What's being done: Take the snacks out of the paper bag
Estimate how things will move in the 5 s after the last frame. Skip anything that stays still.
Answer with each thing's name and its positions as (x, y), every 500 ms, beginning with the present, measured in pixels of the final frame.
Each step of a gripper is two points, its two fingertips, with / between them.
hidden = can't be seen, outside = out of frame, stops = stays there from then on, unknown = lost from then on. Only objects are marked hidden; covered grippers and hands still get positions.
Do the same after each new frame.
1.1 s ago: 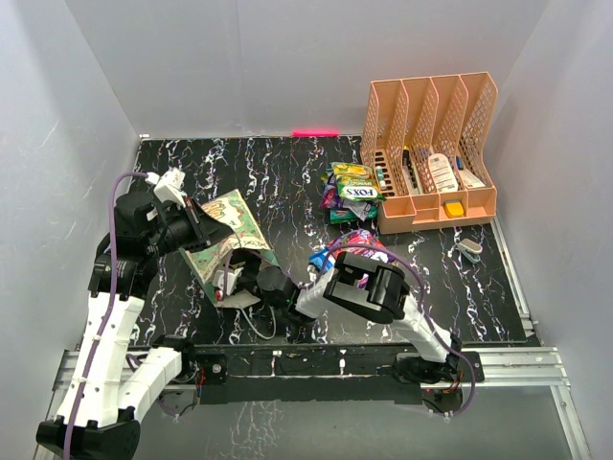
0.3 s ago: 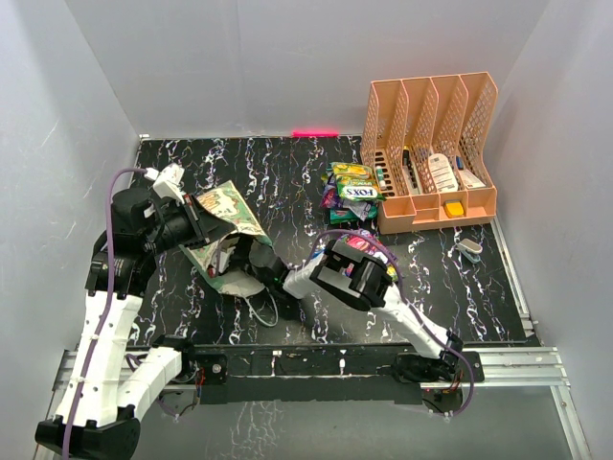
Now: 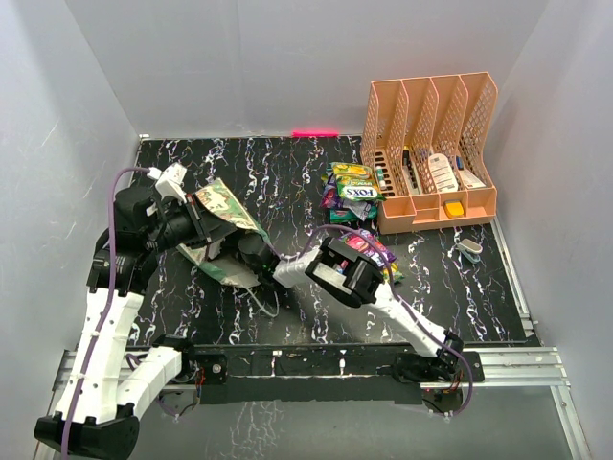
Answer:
green paper bag: (222, 233) (235, 226) (241, 259) (239, 259) (228, 252) (229, 251) (242, 251) (239, 251) (227, 253) (219, 255) (210, 257)
small red snack packet: hidden hidden (246, 252) (251, 268) (259, 278) (287, 253) (313, 227) (324, 215) (329, 208) hidden hidden
robot's left gripper: (235, 226)/(236, 226) (232, 227)/(232, 227) (224, 226)/(225, 226) (223, 227)/(224, 226) (219, 226)/(220, 226) (219, 206)/(219, 206) (195, 183)/(196, 183) (166, 217)/(167, 216) (141, 238)/(142, 238) (119, 262)/(129, 250) (100, 268)/(128, 235)
robot's right gripper: (214, 232)/(221, 213) (228, 218)/(229, 215) (242, 254)/(243, 251) (250, 273)/(251, 270) (251, 293)/(252, 290) (291, 274)/(292, 270) (311, 238)/(314, 235) (325, 227)/(328, 225) (328, 224)/(331, 222) (330, 243)/(333, 241) (332, 257)/(334, 256)

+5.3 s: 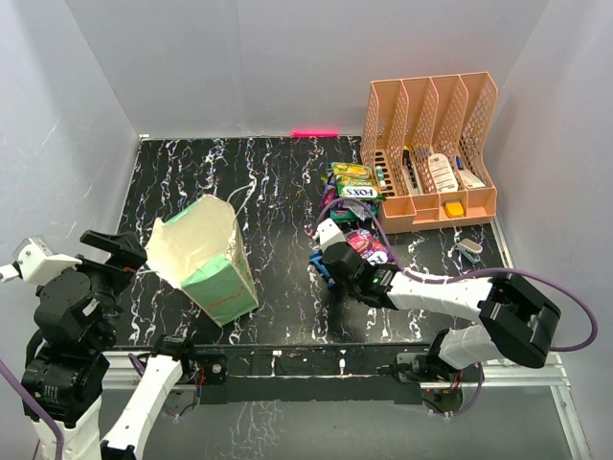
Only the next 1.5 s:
robot's left gripper: (101, 262)/(130, 231) (106, 236)/(140, 211) (116, 205)/(158, 192) (101, 160)/(151, 156)
robot's right gripper: (335, 261)/(337, 260) (334, 266)/(344, 260) (335, 224)/(372, 212) (415, 142)/(463, 135)

